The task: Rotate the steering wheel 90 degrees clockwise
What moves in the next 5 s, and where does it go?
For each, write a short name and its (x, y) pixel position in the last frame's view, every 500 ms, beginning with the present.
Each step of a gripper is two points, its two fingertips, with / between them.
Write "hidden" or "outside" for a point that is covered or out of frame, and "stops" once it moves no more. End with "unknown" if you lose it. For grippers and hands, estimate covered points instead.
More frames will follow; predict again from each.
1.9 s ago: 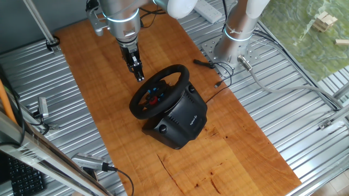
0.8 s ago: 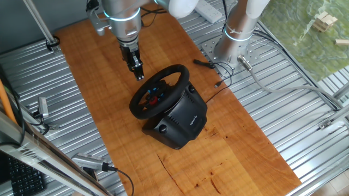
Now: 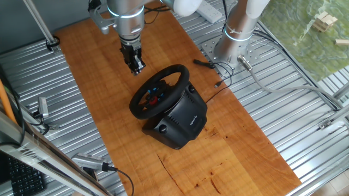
gripper: (137, 76)/(132, 70) (134, 73)/(134, 73) (135, 73)/(135, 73) (134, 73)/(134, 73) (136, 73)/(136, 73) (146, 68)/(146, 68) (155, 78)/(155, 78) (166, 99)/(166, 99) (169, 105)/(169, 105) (168, 96)/(168, 96) (168, 93)/(168, 93)

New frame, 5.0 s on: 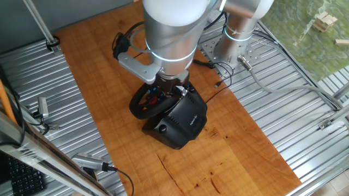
gripper: (167, 94)/(167, 94) (168, 93)/(168, 93) (168, 93)/(168, 93) (168, 93)/(168, 93) (171, 89)/(171, 89) (179, 79)/(179, 79) (184, 74)/(184, 74) (186, 73)/(186, 73) (186, 73)/(186, 73) (188, 75)/(185, 73) (191, 79)/(179, 72)

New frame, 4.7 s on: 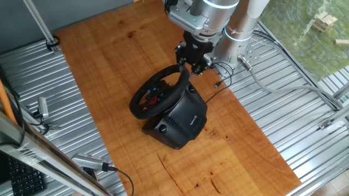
gripper: (190, 75)/(183, 72) (190, 79)/(179, 72) (188, 80)/(178, 74) (187, 81)/(177, 75) (187, 84)/(177, 79) (186, 85)/(177, 80) (185, 86)/(176, 81) (184, 88)/(175, 82) (183, 90)/(173, 84) stops

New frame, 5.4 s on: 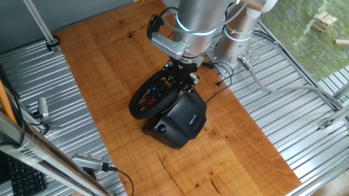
gripper: (179, 92)/(172, 88) (177, 95)/(170, 90) (177, 95)/(170, 91) (169, 105)/(162, 101) (171, 99)/(164, 95) (168, 102)/(161, 98) stops

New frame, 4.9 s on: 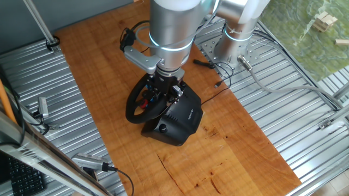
gripper: (168, 103)/(161, 99) (167, 103)/(161, 99) (166, 106)/(159, 101) (163, 107)/(157, 102) (160, 108)/(153, 103) (158, 112)/(152, 107) (156, 116)/(150, 110) (152, 117)/(146, 112) (147, 119)/(142, 114) (145, 120)/(140, 114) (144, 120)/(139, 114)

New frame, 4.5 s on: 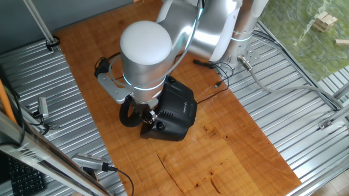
gripper: (145, 120)/(140, 114) (144, 120)/(139, 114) (144, 120)/(138, 114) (143, 121)/(137, 115) (143, 121)/(137, 115) (142, 122)/(137, 116) (141, 123)/(136, 117) (142, 122)/(136, 116) (144, 125)/(136, 117) (149, 130)/(131, 112) (156, 123)/(137, 103)

